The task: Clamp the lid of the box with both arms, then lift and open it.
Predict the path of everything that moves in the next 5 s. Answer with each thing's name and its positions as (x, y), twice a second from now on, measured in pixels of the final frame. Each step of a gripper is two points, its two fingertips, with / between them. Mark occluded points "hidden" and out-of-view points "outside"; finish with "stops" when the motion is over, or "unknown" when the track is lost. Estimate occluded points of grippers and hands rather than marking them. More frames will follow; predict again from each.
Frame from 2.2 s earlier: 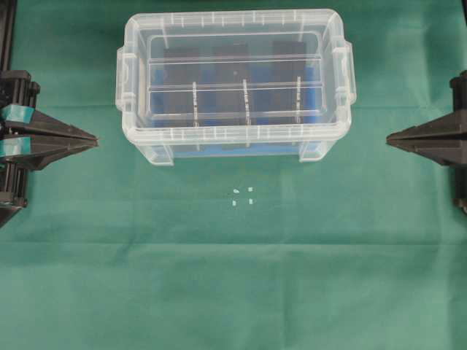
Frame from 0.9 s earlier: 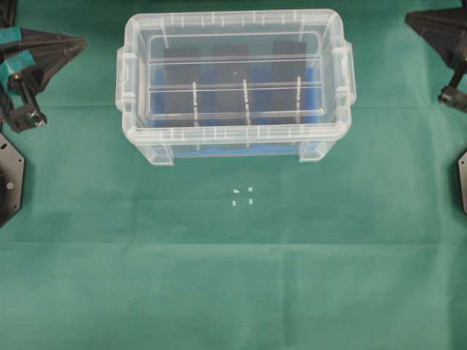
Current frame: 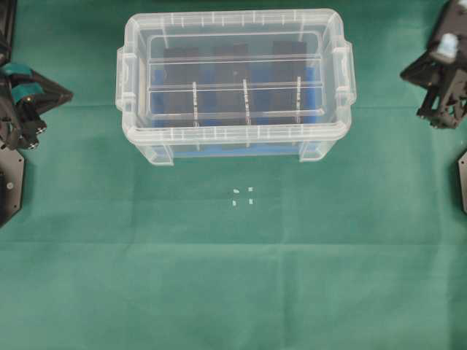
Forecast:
robot's left gripper: (69, 92)/(70, 93) (58, 104)/(59, 104) (60, 111)/(60, 112) (52, 114)/(52, 115) (77, 98)/(77, 99) (105, 84)/(105, 85) (120, 79)/(121, 80) (122, 79)/(122, 80) (118, 81)/(118, 82) stops
robot's right gripper: (407, 71)/(408, 69) (410, 82)/(411, 80) (415, 87)/(416, 85) (416, 86)/(417, 84) (407, 80)/(408, 78) (380, 66)/(380, 64) (352, 69)/(352, 67) (347, 70)/(347, 68) stops

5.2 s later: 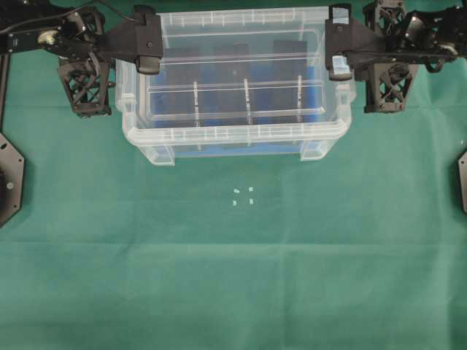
clear plastic lid: (235, 73) (236, 72) (237, 69) (239, 63) (238, 58) (237, 54) (239, 54) (241, 61) (239, 75) (239, 96) (239, 121)
robot's left gripper: (117, 83)/(117, 83) (117, 82)/(117, 83) (114, 80)/(114, 81) (115, 72)/(115, 73) (112, 71)/(112, 71) (111, 69)/(111, 69) (111, 66)/(111, 67) (114, 75)/(114, 76) (113, 82)/(113, 83) (112, 102)/(112, 102) (114, 123)/(114, 124)
robot's right gripper: (345, 69)/(345, 67) (348, 67)/(348, 65) (349, 63)/(349, 60) (352, 59)/(352, 57) (352, 52)/(352, 50) (353, 45)/(353, 43) (356, 47)/(356, 44) (359, 52)/(360, 50) (356, 67)/(357, 64) (355, 84)/(356, 82) (358, 100)/(358, 97)

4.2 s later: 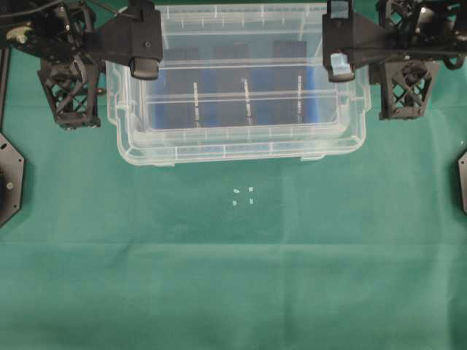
clear plastic lid: (239, 81) (239, 106) (239, 131) (239, 156) (237, 177) (236, 197) (235, 215) (236, 223) (238, 229) (237, 230) (236, 233)
robot's left gripper: (112, 90)/(112, 91) (112, 111)/(112, 112) (113, 130)/(113, 131) (110, 160)/(110, 161) (106, 186)/(106, 186) (103, 203)/(103, 204) (103, 207)/(103, 208) (112, 220)/(112, 221) (122, 227)/(122, 227) (116, 225)/(116, 226) (113, 229)/(113, 230)
robot's right gripper: (356, 75)/(356, 73) (356, 91)/(357, 89) (356, 109)/(356, 107) (354, 140)/(355, 137) (355, 172)/(356, 169) (357, 195)/(357, 193) (354, 201)/(354, 199) (346, 210)/(346, 207) (341, 217)/(341, 215) (337, 219)/(338, 217) (350, 217)/(350, 215)

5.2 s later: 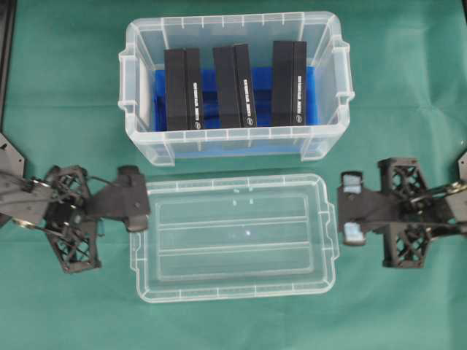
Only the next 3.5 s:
robot's left gripper: (100, 228)/(100, 228) (91, 226)/(91, 227) (96, 234)/(96, 235) (94, 238)/(94, 238) (121, 260)/(121, 261) (155, 252)/(155, 253) (167, 148)/(167, 149) (120, 61)/(120, 63)
robot's right gripper: (365, 218)/(365, 216) (376, 214)/(377, 212) (371, 216)/(371, 214) (375, 215)/(375, 213) (359, 233)/(359, 231) (343, 206)/(343, 203) (367, 67)/(368, 64) outside

